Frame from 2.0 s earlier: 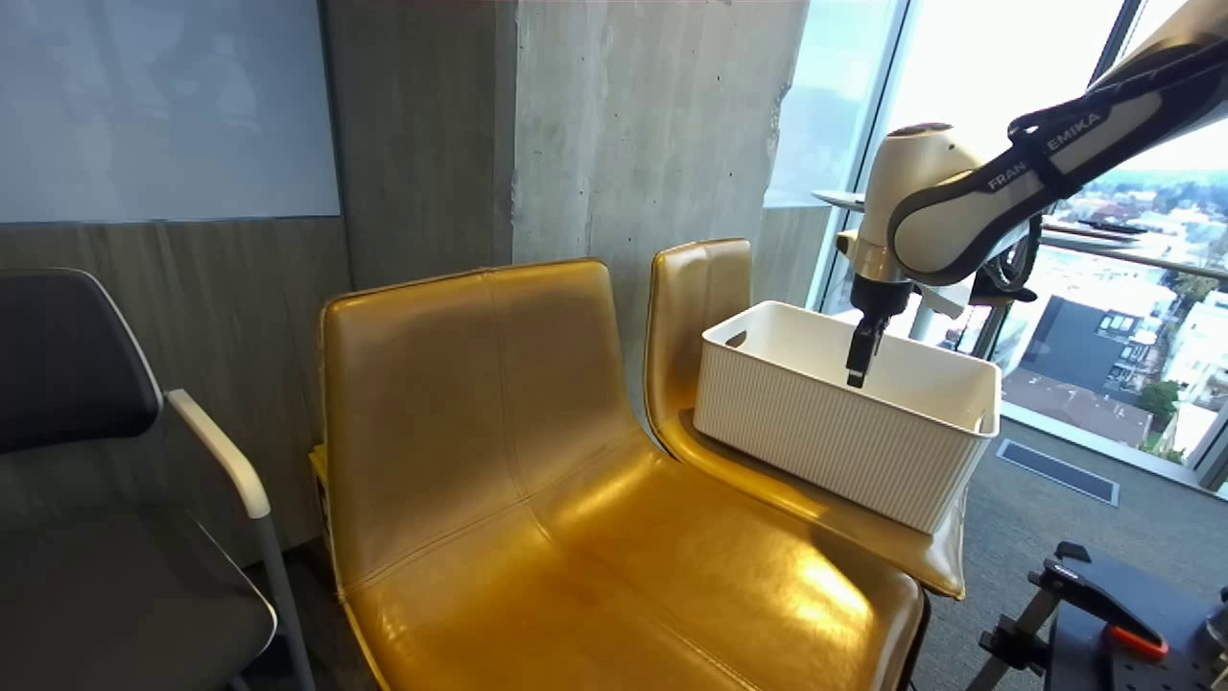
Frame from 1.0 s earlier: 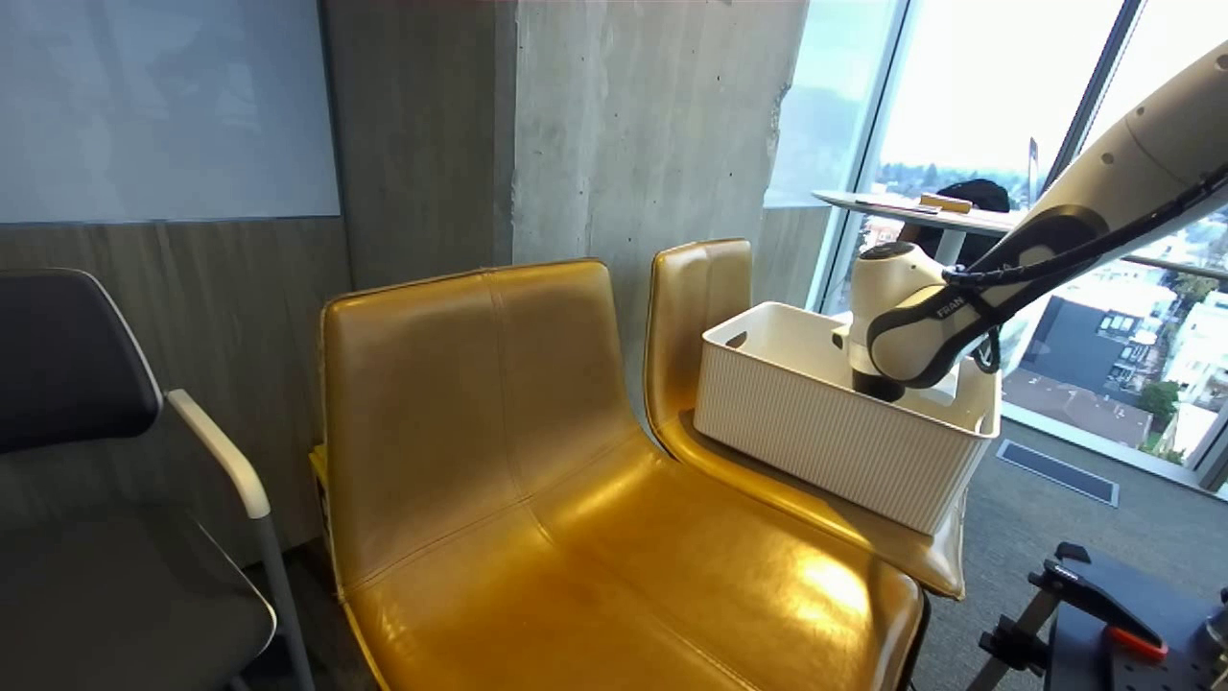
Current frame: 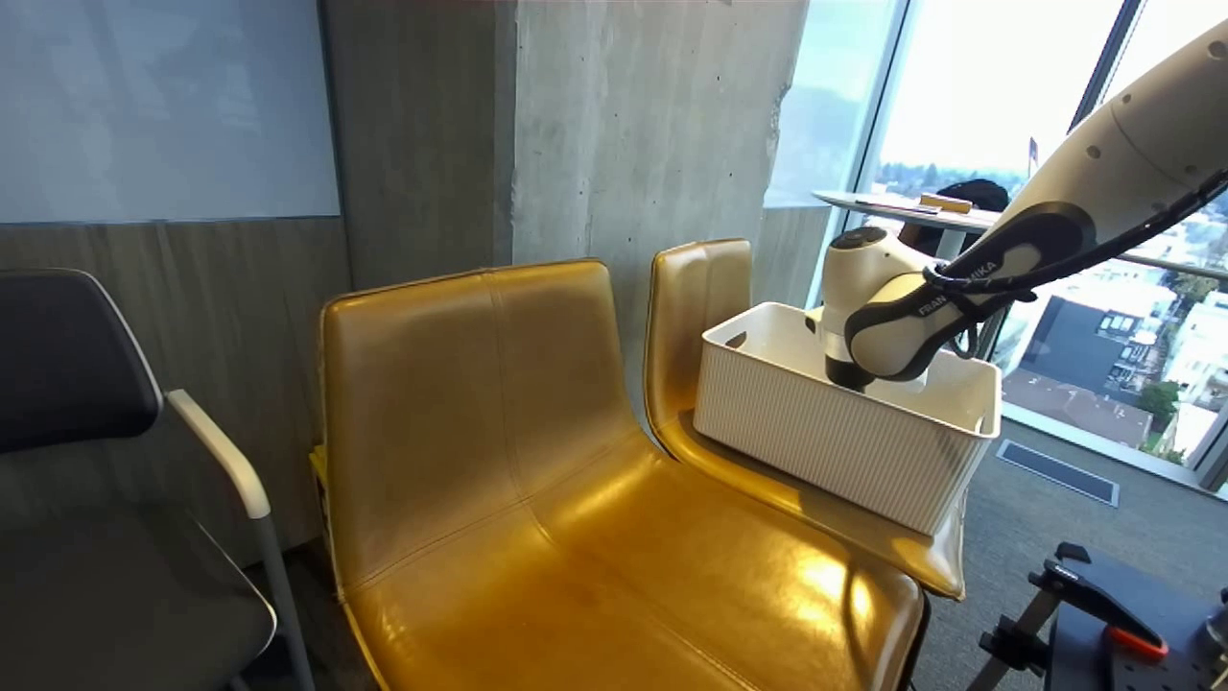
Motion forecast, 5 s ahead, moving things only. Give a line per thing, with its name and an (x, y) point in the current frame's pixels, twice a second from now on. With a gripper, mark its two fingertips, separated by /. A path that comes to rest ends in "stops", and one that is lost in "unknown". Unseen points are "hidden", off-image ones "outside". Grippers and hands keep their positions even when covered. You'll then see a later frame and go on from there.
thick white rope: hidden (825, 388) (800, 307) (800, 234) (789, 196) (745, 184) (654, 252) (494, 423) (547, 499) (636, 522) (692, 516)
long thin white cord: hidden (852, 393) (843, 326) (839, 265) (805, 222) (738, 208) (643, 265) (533, 402) (612, 478) (687, 489) (716, 467)
gripper: (848, 429)/(848, 429) (828, 389)/(828, 389) (834, 280)/(834, 280) (841, 178)/(841, 178) (818, 120)/(818, 120) (723, 113)/(723, 113) (625, 158)/(625, 158) (591, 231)/(591, 231) (681, 386)/(681, 386) (790, 396)/(790, 396) (814, 271)/(814, 271)

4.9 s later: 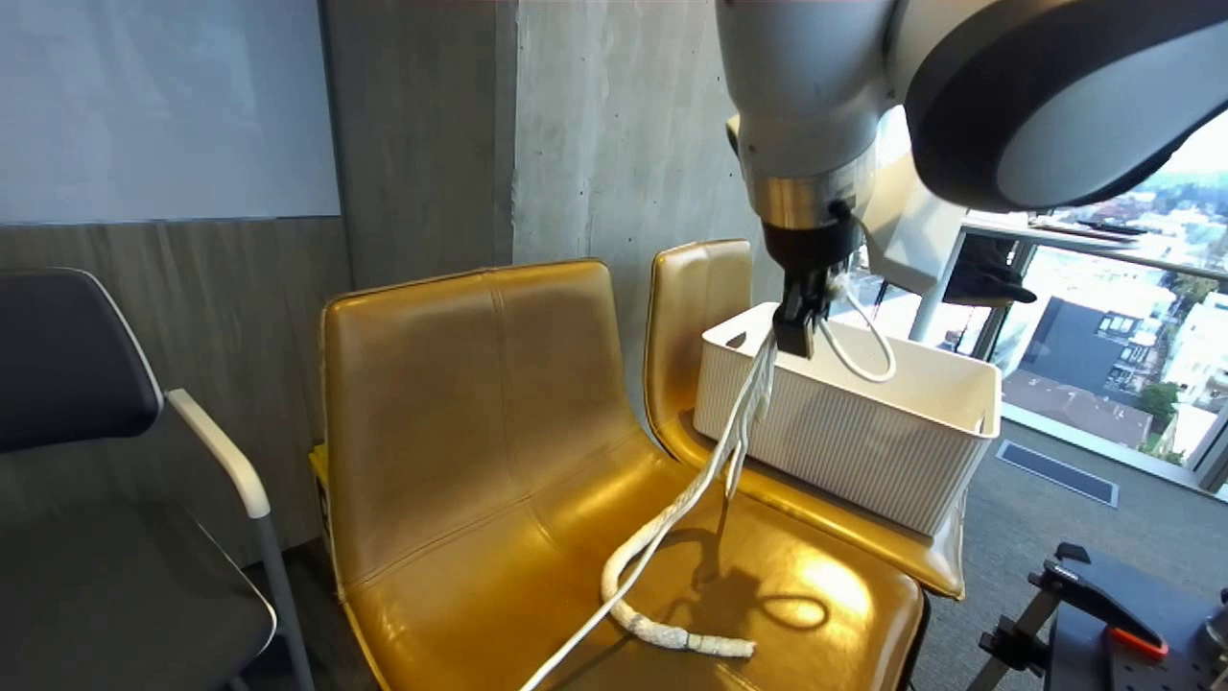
thick white rope: (693, 518) (689, 511) (686, 504) (683, 503) (683, 514) (695, 545) stops
long thin white cord: (718, 466) (710, 468) (702, 469) (695, 477) (689, 497) (687, 564) stops
gripper: (815, 319)/(815, 319) (803, 157)/(803, 157) (755, 272)/(755, 272) (719, 367)/(719, 367) (709, 402)/(699, 423) (704, 370)/(680, 436) (723, 315)/(730, 378) (707, 344)/(737, 391) (699, 357)/(749, 387) (721, 374)/(775, 392) (745, 385)/(770, 393)

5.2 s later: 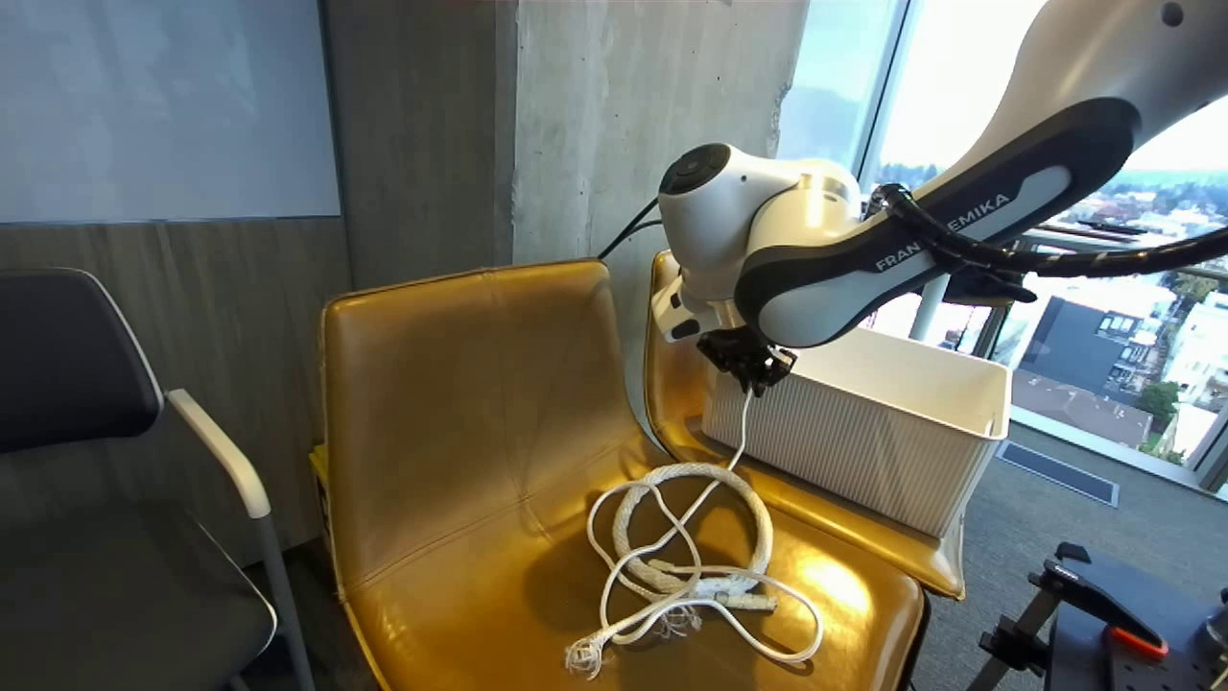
long thin white cord: (687, 564) (682, 547) (655, 530) (633, 547) (604, 564) (621, 567) (641, 559) (645, 570) stops
gripper: (749, 386)/(761, 390) (720, 349)/(722, 350) (618, 357)/(621, 359) (510, 463)/(513, 467) (423, 544)/(426, 548) (469, 478)/(472, 482) (598, 428)/(599, 430) (620, 441)/(630, 463) (679, 388)/(704, 436) (784, 334)/(811, 374) (843, 300)/(872, 332)

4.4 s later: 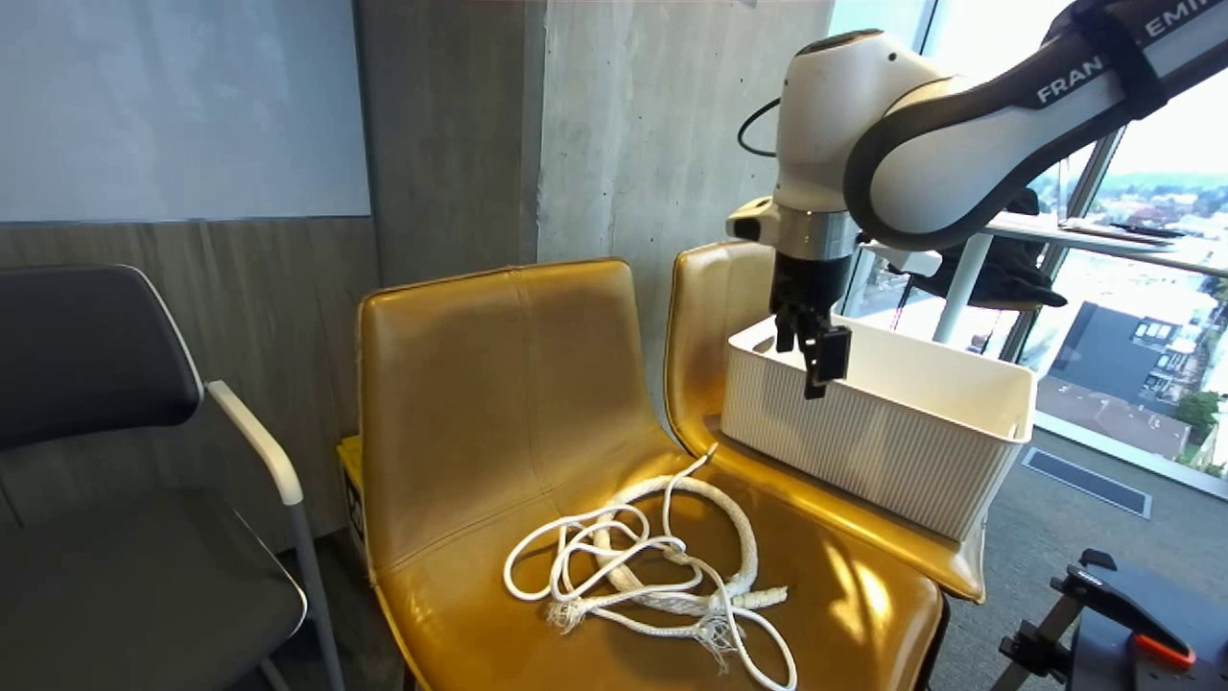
short thin white cord: hidden hidden hidden hidden hidden hidden hidden (833, 367) (810, 329) (762, 340) (704, 394)
gripper: (766, 351)/(793, 394) (836, 293)/(864, 326) (852, 355)/(885, 384) (829, 390)/(864, 419) (811, 409)/(846, 438) (810, 426)/(828, 441) (816, 428)/(817, 429) (819, 367)/(820, 368) (811, 302)/(812, 303) (762, 234)/(763, 235) (651, 263)/(653, 265)

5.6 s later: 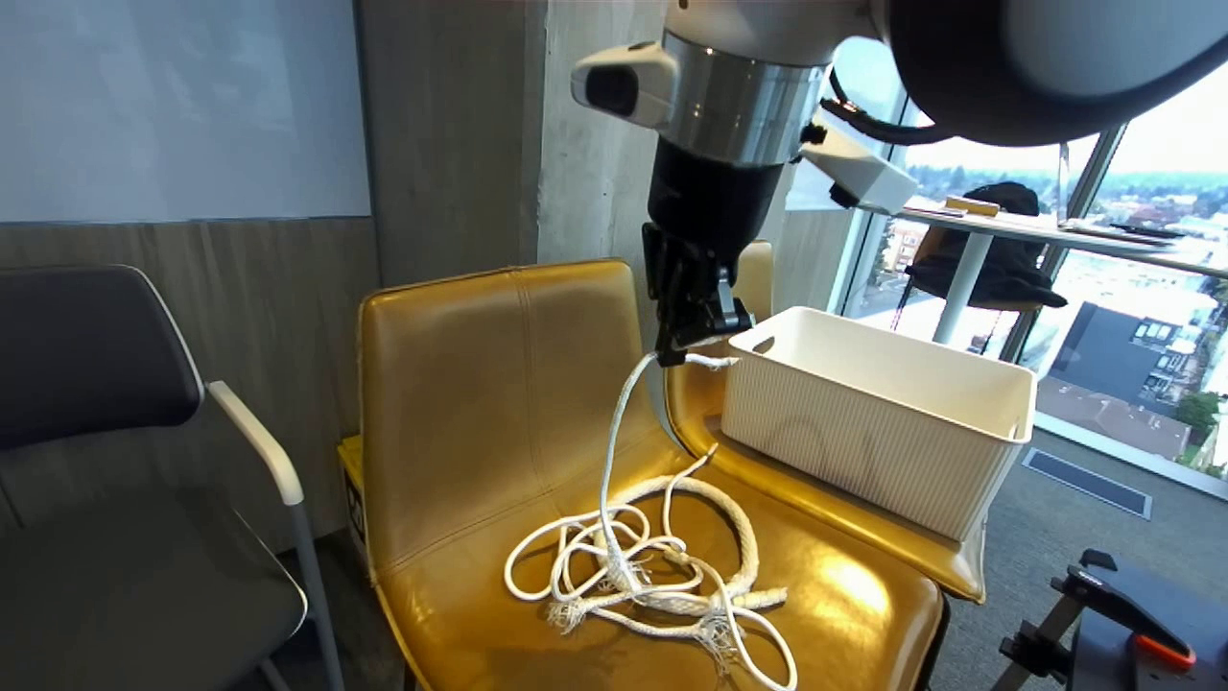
short thin white cord: (635, 459) (648, 552) (650, 570) stops
gripper: (645, 359)/(646, 362) (669, 363)/(686, 394) (700, 344)/(733, 400) (700, 343)/(733, 400) (731, 312)/(764, 365) (789, 318)/(821, 365) (865, 344)/(893, 391) (888, 364)/(914, 410) (876, 371)/(896, 417) (874, 372)/(894, 417) (877, 388)/(896, 433)

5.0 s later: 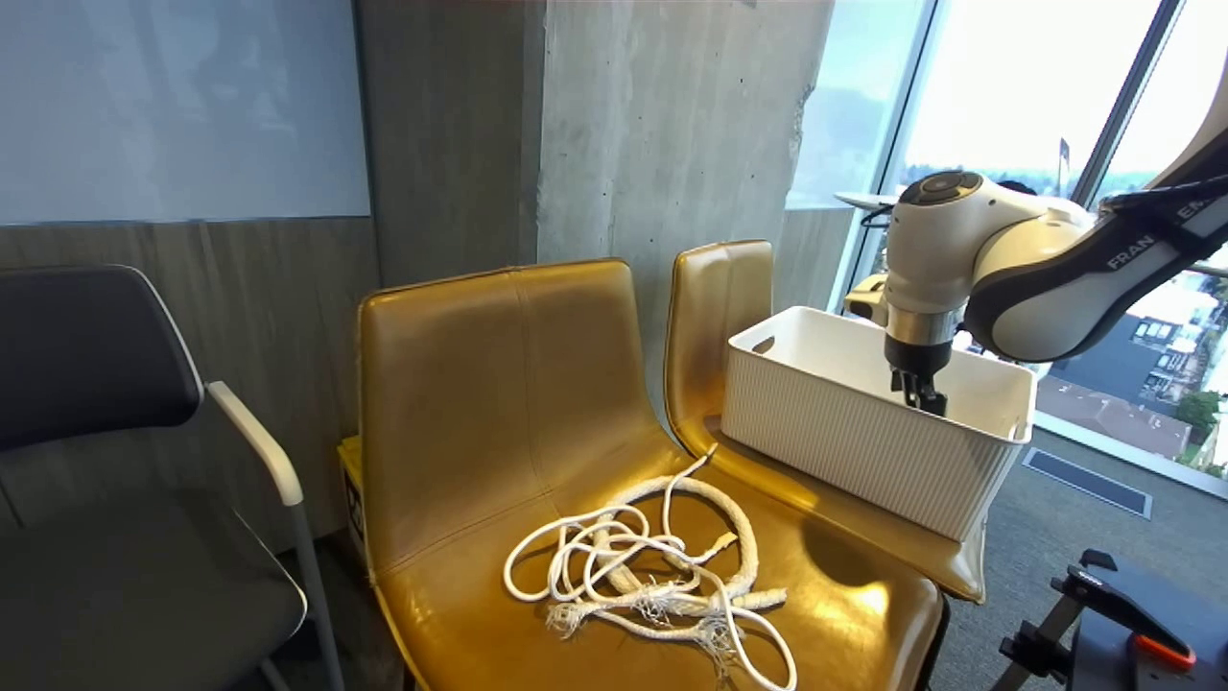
white braided rope: hidden hidden hidden hidden hidden (858, 392) (812, 346) (740, 324) (632, 410) (516, 521) (566, 523)
gripper: (877, 388)/(896, 433) (873, 411)/(888, 455) (863, 415)/(873, 451) (860, 425)/(864, 439) (854, 420)/(855, 426) (823, 371)/(824, 376) (776, 302)/(777, 308) (690, 265)/(691, 274) (565, 314)/(565, 328) (498, 423)/(497, 442) (589, 411)/(588, 426)

